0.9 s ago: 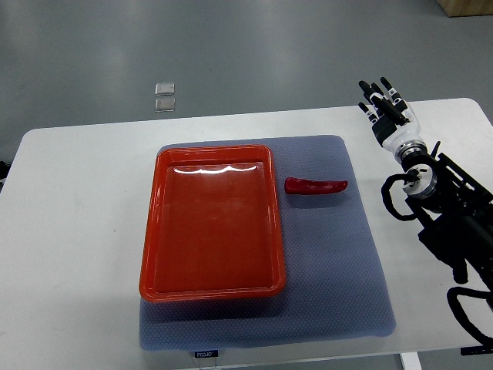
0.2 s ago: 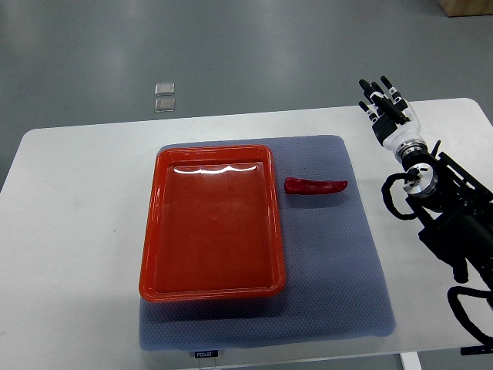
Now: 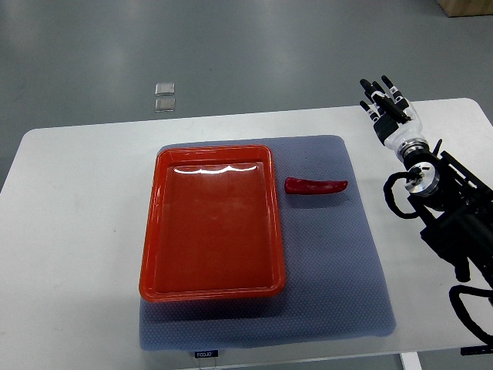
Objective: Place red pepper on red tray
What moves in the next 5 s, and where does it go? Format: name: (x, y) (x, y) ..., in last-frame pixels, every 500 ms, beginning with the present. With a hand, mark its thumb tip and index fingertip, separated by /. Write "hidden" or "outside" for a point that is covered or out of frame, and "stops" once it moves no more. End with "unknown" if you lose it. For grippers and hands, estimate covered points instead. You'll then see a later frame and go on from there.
red pepper: (315, 186) (315, 186) (315, 186) (315, 186) (315, 186) (315, 186) (315, 185) (315, 179) (316, 173) (313, 151) (260, 131)
five-fingered robot hand: (362, 81)/(384, 77) (366, 76)/(387, 72) (364, 72)/(386, 64) (362, 61)/(383, 36) (342, 125)/(336, 90) (331, 190)/(302, 152) (333, 198)/(306, 163) (328, 192)/(305, 164) (322, 185)/(303, 164) (315, 164)/(299, 147) (265, 144)/(246, 127)

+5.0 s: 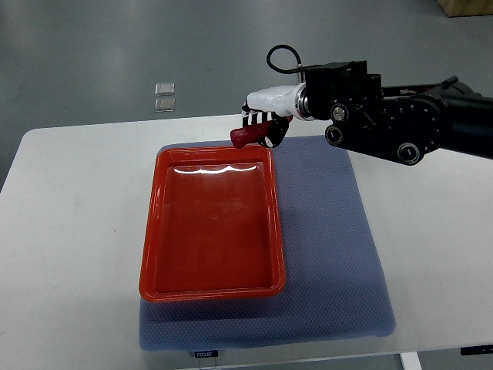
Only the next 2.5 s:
red pepper: (260, 131) (208, 185) (217, 202) (226, 220) stops
five-fingered robot hand: (264, 144)/(245, 127) (215, 197)/(193, 180) (213, 201)/(183, 171) (211, 205)/(174, 162) (228, 112)/(222, 55) (290, 74)/(322, 47)

